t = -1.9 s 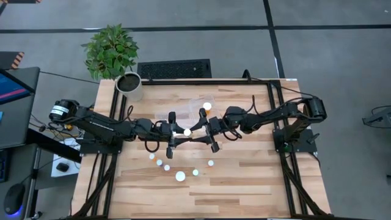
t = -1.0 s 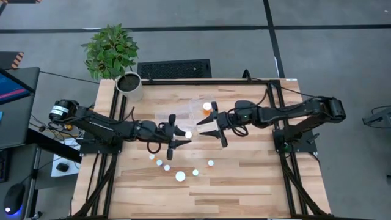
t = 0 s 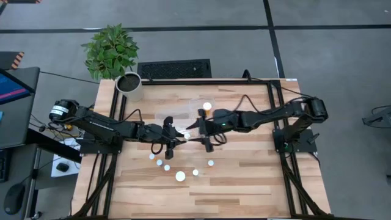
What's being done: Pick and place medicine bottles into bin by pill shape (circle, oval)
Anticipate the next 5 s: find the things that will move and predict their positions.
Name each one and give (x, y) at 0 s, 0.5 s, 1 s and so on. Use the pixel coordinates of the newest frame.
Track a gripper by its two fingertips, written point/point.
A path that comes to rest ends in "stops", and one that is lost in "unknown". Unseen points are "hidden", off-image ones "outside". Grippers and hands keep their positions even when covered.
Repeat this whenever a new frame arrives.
small yellow pill bottle with white cap: (187, 137) (187, 136) (187, 136) (187, 136) (187, 136) (187, 136) (187, 136) (188, 136) (188, 136) (190, 133) (194, 128)
robot's left gripper: (186, 137)/(187, 141) (186, 136)/(186, 140) (185, 136)/(186, 140) (185, 136)/(186, 140) (186, 136)/(186, 140) (186, 136)/(186, 140) (186, 136)/(186, 140) (185, 136)/(185, 140) (185, 136)/(186, 140) (185, 134)/(186, 140) (180, 128)/(182, 138)

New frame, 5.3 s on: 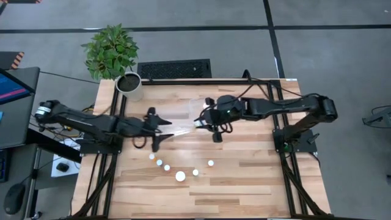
small yellow pill bottle with white cap: (197, 125) (198, 123) (199, 121) (193, 120) (186, 119) (185, 118) (185, 118) (183, 117) hidden hidden hidden
robot's left gripper: (171, 123)/(173, 133) (146, 120)/(144, 131) (148, 124)/(147, 135) stops
robot's right gripper: (198, 128)/(197, 123) (212, 121)/(212, 116) (201, 122)/(200, 117) (192, 121)/(191, 116) (184, 122)/(184, 118) (183, 118)/(184, 114) (182, 119)/(182, 115) (181, 116)/(182, 112) (177, 119)/(178, 115) (180, 118)/(181, 114) (181, 119)/(182, 113)

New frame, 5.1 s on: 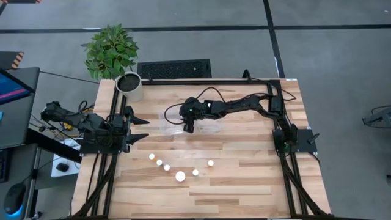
robot's left gripper: (150, 123)/(149, 134) (150, 123)/(149, 134) (150, 125)/(150, 135) (150, 128)/(149, 138) (155, 135)/(153, 145) (160, 153)/(155, 164) (155, 161)/(149, 173) (152, 159)/(145, 174) (151, 153)/(143, 170) (150, 152)/(143, 168) (152, 151)/(146, 166)
robot's right gripper: (181, 120)/(182, 113) (179, 121)/(180, 113) (195, 117)/(195, 110) (225, 138)/(225, 132) (215, 155)/(215, 148) (209, 164)/(208, 157) (198, 169)/(198, 162) (198, 170)/(196, 160) (220, 160)/(220, 149) (220, 165)/(220, 155) (213, 167)/(214, 156)

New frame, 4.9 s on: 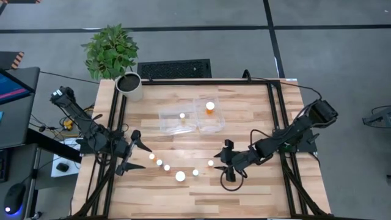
robot's left gripper: (152, 152)/(145, 167) (152, 150)/(147, 165) (152, 149)/(148, 164) (153, 149)/(149, 164) (152, 147)/(147, 162) (147, 139)/(143, 154) (145, 148)/(137, 161) (146, 148)/(138, 161) (146, 148)/(138, 161) (147, 141)/(142, 154) (147, 141)/(142, 154)
robot's right gripper: (214, 167)/(214, 157) (213, 166)/(213, 155) (212, 165)/(213, 155) (212, 165)/(212, 154) (205, 164)/(205, 153) (202, 164)/(202, 152) (201, 165)/(201, 154) (197, 168)/(197, 157) (192, 171)/(192, 159) (193, 171)/(192, 159) (192, 167)/(192, 156)

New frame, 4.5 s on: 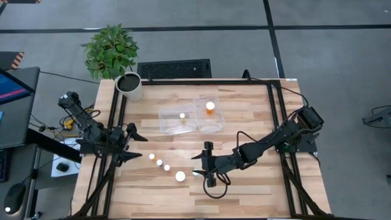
robot's right gripper: (193, 171)/(192, 159) (192, 167)/(192, 156) (191, 165)/(191, 154) (190, 165)/(190, 153) (191, 167)/(190, 153) (190, 165)/(190, 151) (189, 165)/(189, 150) (190, 165)/(190, 151) (184, 173)/(183, 159) stops

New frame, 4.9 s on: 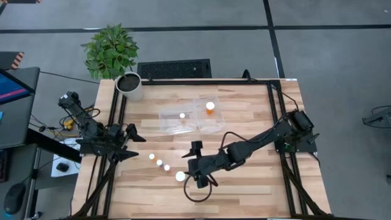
large pill bottle with wide white cap: (180, 176) (180, 176) (180, 176) (180, 176) (180, 176) (180, 176) (180, 176) (180, 176) (180, 175) (180, 174) (194, 146)
robot's right gripper: (184, 172)/(183, 157) (179, 180)/(177, 166) (180, 182)/(178, 168) (180, 182)/(178, 168) (180, 184)/(178, 170) (180, 183)/(179, 170) (180, 184)/(179, 170) (180, 182)/(179, 170) (180, 180)/(179, 172) (180, 179)/(178, 170) (195, 151)/(193, 141)

